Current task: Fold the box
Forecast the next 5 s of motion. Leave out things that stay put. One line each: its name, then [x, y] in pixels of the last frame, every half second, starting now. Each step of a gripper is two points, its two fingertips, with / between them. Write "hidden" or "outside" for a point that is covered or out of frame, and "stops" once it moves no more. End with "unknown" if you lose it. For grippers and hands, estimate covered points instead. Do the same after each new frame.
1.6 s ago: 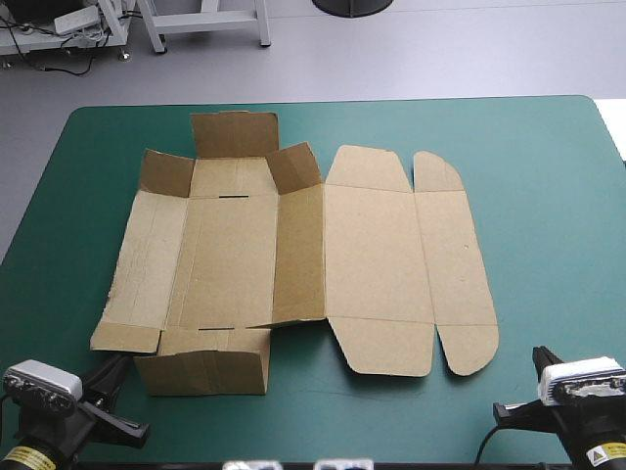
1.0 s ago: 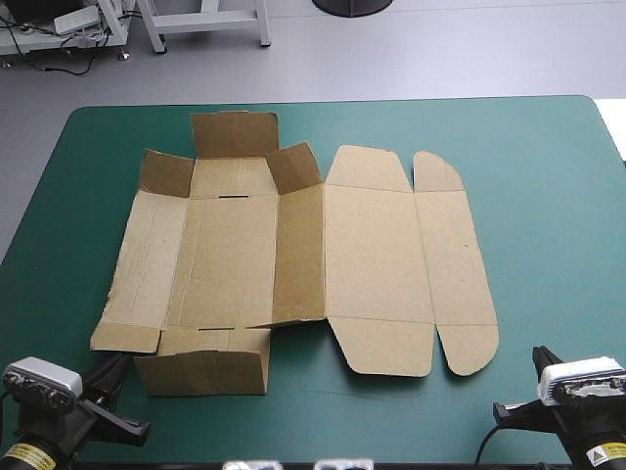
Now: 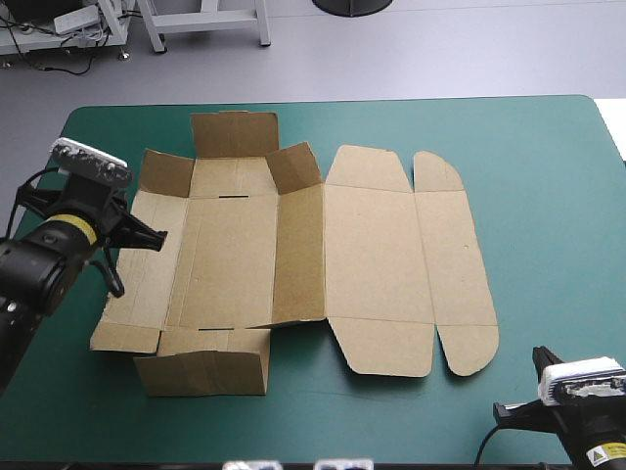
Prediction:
brown cardboard box: [297, 257] [297, 257] [297, 257] [297, 257] [297, 257] [298, 256] [301, 256] [322, 260] [354, 267] [366, 284] [363, 308]
left gripper: [111, 204]/[120, 207] [98, 221]/[103, 226] [85, 239]/[85, 246] [90, 256]/[88, 263] [110, 272]/[104, 281] [142, 276]/[131, 288] [160, 279]/[151, 288] [181, 266]/[175, 269] [201, 229]/[195, 229] [224, 216]/[218, 214] [248, 223]/[245, 217]
right gripper: [536, 349]/[544, 348] [537, 349]/[545, 348] [539, 349]/[546, 348] [539, 349]/[547, 348] [542, 349]/[550, 348] [546, 350]/[554, 349] [547, 350]/[555, 349] [546, 349]/[554, 348] [544, 348]/[552, 347] [553, 343]/[561, 342] [568, 334]/[577, 334]

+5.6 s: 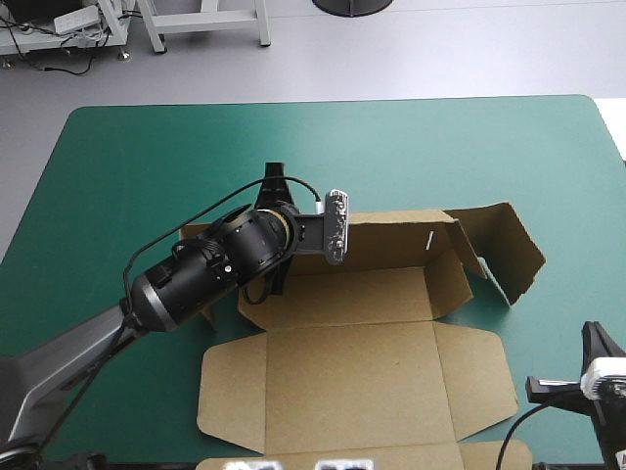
brown cardboard box: [360, 338] [363, 339] [368, 336] [368, 334] [368, 334] [366, 332] [364, 331] [364, 330] [364, 329] [365, 328] [374, 323]
left gripper: [279, 231]/[279, 222] [294, 228]/[294, 219] [305, 219]/[305, 210] [307, 215]/[307, 207] [308, 215]/[308, 206] [310, 214]/[310, 206] [308, 214]/[308, 205] [308, 212]/[308, 204] [308, 211]/[308, 202] [309, 209]/[309, 201] [313, 208]/[313, 199]
right gripper: [588, 323]/[597, 323] outside [593, 191]/[595, 198] [568, 189]/[570, 197] [529, 194]/[530, 201] [507, 227]/[509, 234] [499, 247]/[501, 254] [493, 260]/[495, 267] [488, 271]/[490, 278] [483, 280]/[486, 287] [477, 269]/[480, 276]

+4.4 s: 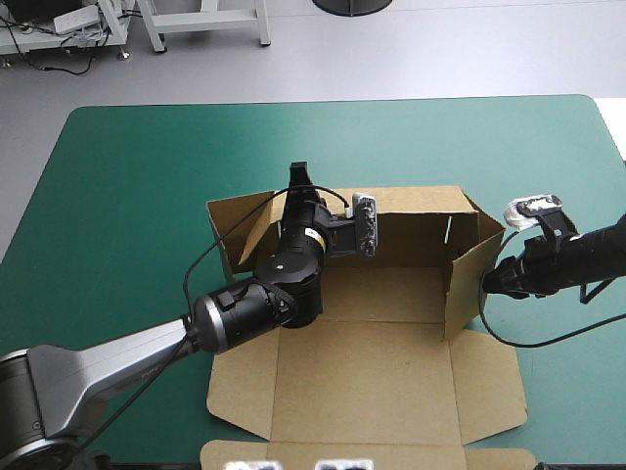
brown cardboard box: [364, 328] [373, 324] [382, 319] [384, 318] [386, 317] [387, 314] [397, 315] [410, 319] stops
left gripper: [308, 210]/[308, 201] [313, 208]/[313, 199] [317, 207]/[317, 198] [322, 206]/[322, 197] [326, 205]/[326, 197] [333, 204]/[334, 191] [371, 213]/[375, 193] [381, 215]/[387, 199] [305, 186]/[313, 179] [229, 156]/[238, 159] [166, 164]/[169, 169]
right gripper: [483, 281]/[486, 288] [478, 270]/[481, 277] [472, 259]/[475, 267] [467, 250]/[469, 257] [461, 237]/[463, 244] [460, 217]/[461, 224] [466, 209]/[467, 216] [467, 209]/[468, 217] [466, 210]/[467, 218] [465, 211]/[467, 218] [461, 212]/[467, 217]

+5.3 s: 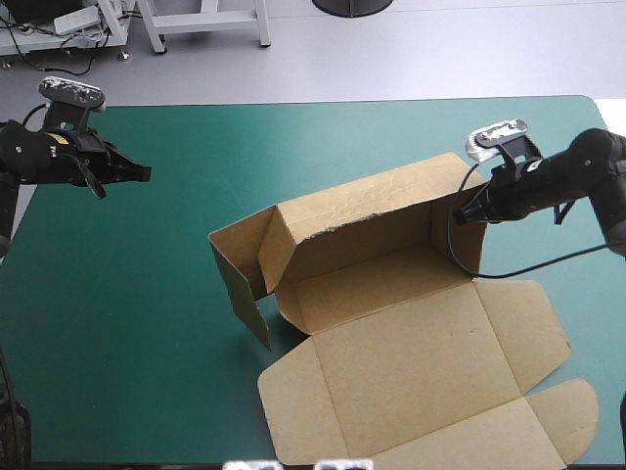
brown cardboard box: [405, 320] [401, 312] [393, 302] [393, 306] [393, 306] [393, 306] [393, 306] [393, 305] [369, 257] [391, 173] [392, 172]
left gripper: [125, 170]/[123, 176] [138, 199]/[135, 205] [142, 200]/[139, 206] [143, 200]/[140, 206] [144, 202]/[141, 208] [144, 203]/[141, 209] [144, 203]/[141, 209] [144, 202]/[141, 208] [147, 187]/[144, 193] [166, 150]/[164, 158] [197, 139]/[196, 146]
right gripper: [459, 212]/[467, 215] [439, 186]/[447, 187] [417, 179]/[424, 179] [416, 188]/[425, 187] [420, 170]/[432, 169] [432, 168]/[445, 165] [432, 195]/[446, 191] [421, 210]/[433, 206] [414, 154]/[424, 152] [476, 79]/[485, 78] [480, 71]/[489, 70]

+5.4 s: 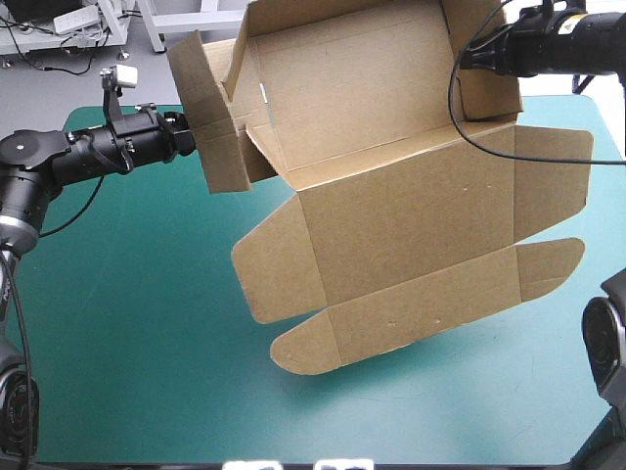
brown cardboard box: [393, 170] [399, 170] [389, 183] [374, 193] [351, 204] [332, 212] [328, 244] [332, 294] [337, 306] [343, 305] [346, 300]
left gripper: [222, 129]/[222, 137] [234, 119]/[234, 126] [239, 119]/[239, 126] [235, 125]/[235, 132] [231, 127]/[231, 134] [218, 133]/[216, 140] [220, 161]/[215, 167] [237, 201]/[229, 203] [247, 216]/[238, 218] [254, 222]/[244, 224] [259, 211]/[246, 213]
right gripper: [483, 65]/[492, 64] [480, 68]/[489, 67] [464, 79]/[473, 79] [442, 89]/[450, 88] [414, 101]/[423, 100] [391, 111]/[400, 110] [387, 146]/[396, 144] [393, 203]/[402, 200] [395, 216]/[405, 213] [397, 214]/[407, 210] [398, 199]/[411, 196]

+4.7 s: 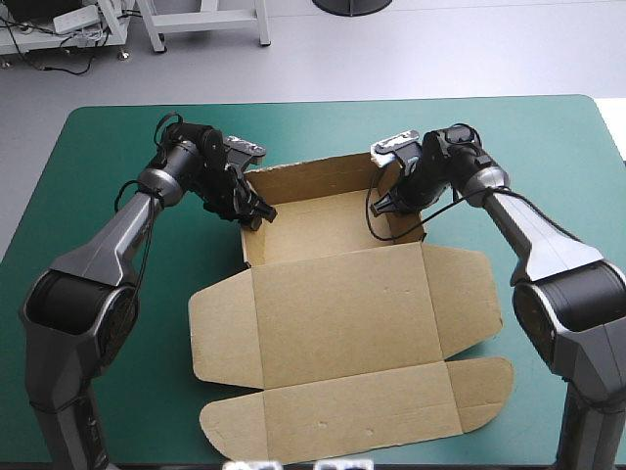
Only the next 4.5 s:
brown cardboard box: [346, 305] [345, 295] [345, 293] [344, 293] [344, 293] [345, 293] [411, 245] [473, 222] [504, 299] [500, 303]
left gripper: [257, 225]/[247, 227] [261, 199]/[245, 200] [230, 161]/[203, 153] [191, 122]/[153, 101] [148, 177]/[107, 157] [111, 193]/[68, 173] [104, 198]/[78, 186] [96, 219]/[85, 213] [89, 308]/[81, 303] [102, 342]/[93, 339]
right gripper: [398, 212]/[408, 209] [398, 188]/[414, 184] [398, 186]/[415, 182] [397, 189]/[416, 184] [392, 173]/[415, 169] [394, 197]/[409, 191] [466, 149]/[478, 145] [537, 129]/[547, 127] [588, 224]/[598, 222] [571, 232]/[582, 232]

